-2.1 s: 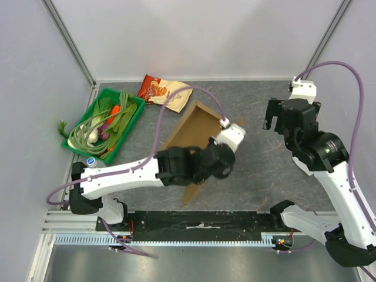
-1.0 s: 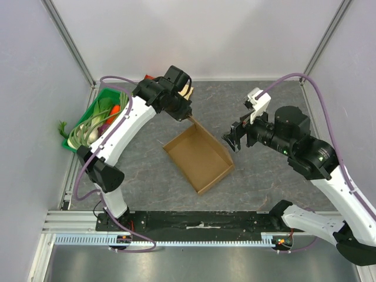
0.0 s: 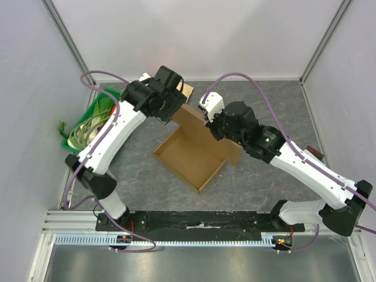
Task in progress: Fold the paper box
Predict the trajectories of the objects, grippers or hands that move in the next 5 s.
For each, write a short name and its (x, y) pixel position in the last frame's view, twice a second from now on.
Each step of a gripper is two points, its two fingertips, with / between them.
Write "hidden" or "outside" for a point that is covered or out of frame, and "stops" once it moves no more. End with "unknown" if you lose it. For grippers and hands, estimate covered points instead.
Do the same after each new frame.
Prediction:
brown cardboard box: (197, 149) (196, 144) (196, 143) (195, 142) stops
white and dark red packet: (308, 160) (308, 160) (308, 160) (308, 160) (308, 160) (308, 160) (308, 160) (308, 160) (307, 157) (284, 114) (191, 119)
robot's left gripper: (172, 117)/(183, 103) (146, 116)/(164, 114) (158, 106)/(173, 112) (162, 99)/(169, 105) (169, 99)/(169, 99) (162, 98)/(162, 98) (159, 109)/(159, 109) stops
robot's right gripper: (207, 122)/(207, 122) (207, 118)/(207, 118) (205, 117)/(205, 117) (204, 118)/(204, 118) (204, 118)/(204, 118) (246, 97)/(269, 96) (302, 142)/(316, 157) (308, 160)/(314, 178) (306, 160)/(307, 168) (290, 128)/(290, 128) (206, 108)/(206, 108)

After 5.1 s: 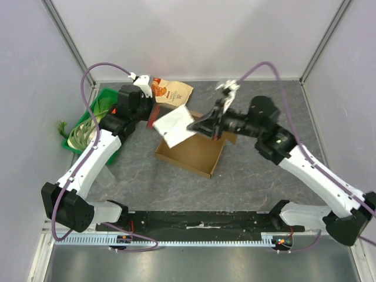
white and dark red packet: (172, 124) (163, 158) (172, 169) (166, 179) (168, 179) (168, 179) (168, 179) (167, 178) (166, 179) (179, 151) (187, 143)
robot's right gripper: (189, 124)/(189, 124) (175, 157)/(175, 157) (188, 150)/(196, 146) (173, 185)/(184, 171) (178, 192)/(190, 191) (173, 184)/(181, 188) (176, 182)/(179, 185) (178, 183)/(178, 183) (171, 180)/(171, 180) (185, 149)/(185, 149) (186, 141)/(196, 142)

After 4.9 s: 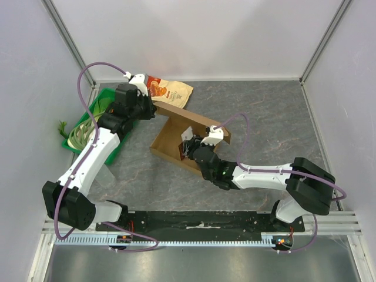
brown cardboard box: (189, 138) (190, 136) (190, 135) (192, 132) (194, 128) (196, 126) (197, 126) (197, 124) (199, 127) (200, 132) (200, 137)
white and dark red packet: (186, 143) (193, 143) (193, 143) (195, 140) (197, 140) (196, 142) (196, 143) (195, 142) (199, 145) (203, 149) (204, 149)
robot's left gripper: (155, 108)/(155, 108) (156, 108)/(156, 108) (157, 106)/(157, 106) (156, 106)/(157, 106) (138, 110)/(151, 109) (151, 108)/(162, 111) (156, 95)/(164, 100) (170, 94)/(171, 95) (172, 103)/(172, 103) (171, 110)/(171, 110) (171, 117)/(171, 117)
robot's right gripper: (186, 140)/(195, 141) (195, 163)/(209, 157) (228, 147)/(244, 142) (228, 129)/(230, 128) (233, 125)/(233, 125) (236, 124)/(236, 124) (236, 124)/(236, 124) (235, 123)/(235, 123) (236, 122)/(236, 122) (233, 122)/(233, 122) (231, 129)/(231, 129)

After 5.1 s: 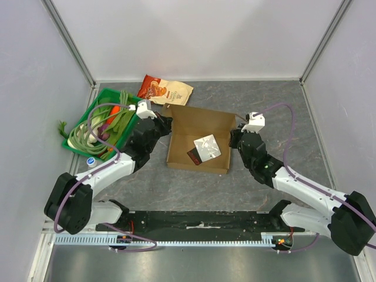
brown cardboard box: (200, 138) (199, 144) (198, 150) (195, 153) (194, 154) (194, 155) (194, 156) (195, 158) stops
white and dark red packet: (204, 149) (204, 150) (203, 153) (201, 155) (201, 156) (201, 157) hidden hidden hidden hidden hidden
robot's left gripper: (171, 118)/(171, 118) (171, 126)/(171, 126) (169, 134)/(169, 134) (167, 137)/(167, 137) (167, 137)/(167, 137) (160, 154)/(167, 151) (155, 163)/(161, 163) (180, 151)/(184, 150) (180, 159)/(184, 158) (181, 158)/(186, 157) (161, 145)/(170, 143)
robot's right gripper: (231, 129)/(231, 129) (231, 135)/(231, 135) (230, 145)/(232, 145) (236, 158)/(251, 156) (179, 122)/(190, 122) (171, 136)/(178, 138) (174, 148)/(180, 150) (181, 157)/(188, 157) (194, 167)/(202, 166) (210, 169)/(215, 168) (219, 158)/(227, 157)

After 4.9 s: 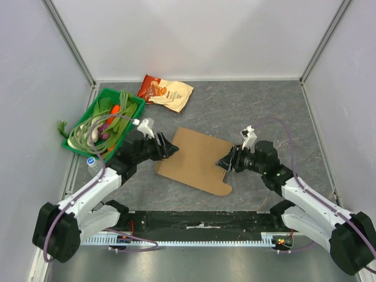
brown cardboard box: (196, 160) (196, 160) (196, 160) (199, 162) (202, 163) (203, 163) (204, 163) (204, 163) (203, 162) (202, 161) (185, 149)
robot's left gripper: (169, 150)/(177, 148) (159, 156)/(168, 153) (159, 156)/(168, 152) (160, 152)/(173, 147) (163, 154)/(176, 150) (177, 158)/(184, 154) (178, 157)/(184, 153) (176, 163)/(180, 153) (175, 167)/(179, 156) (174, 167)/(178, 155) (154, 151)/(162, 145)
robot's right gripper: (215, 163)/(222, 162) (226, 160)/(232, 161) (229, 160)/(231, 161) (233, 159)/(234, 159) (235, 159)/(237, 159) (236, 158)/(238, 159) (219, 150)/(234, 143) (191, 194)/(198, 173) (197, 179)/(203, 162) (200, 175)/(204, 161) (201, 165)/(207, 152)

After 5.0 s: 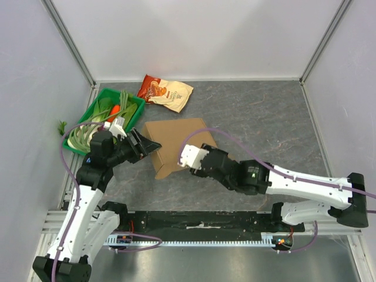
brown cardboard box: (182, 147) (193, 158) (199, 162) (201, 160) (200, 155) (201, 157) (218, 162) (217, 160) (219, 160) stops
robot's left gripper: (152, 151)/(160, 145) (161, 163)/(167, 155) (168, 169)/(170, 157) (168, 169)/(170, 158) (169, 168)/(170, 156) (167, 168)/(170, 153) (157, 155)/(163, 153) (169, 158)/(178, 164) (170, 149)/(181, 157) (176, 144)/(181, 148) (182, 140)/(185, 143)
robot's right gripper: (203, 163)/(209, 150) (202, 175)/(211, 155) (194, 183)/(202, 161) (197, 174)/(203, 154) (191, 171)/(197, 152) (193, 170)/(198, 155) (203, 169)/(209, 153) (205, 166)/(210, 151) (204, 161)/(209, 148) (203, 159)/(209, 146) (204, 158)/(211, 145)

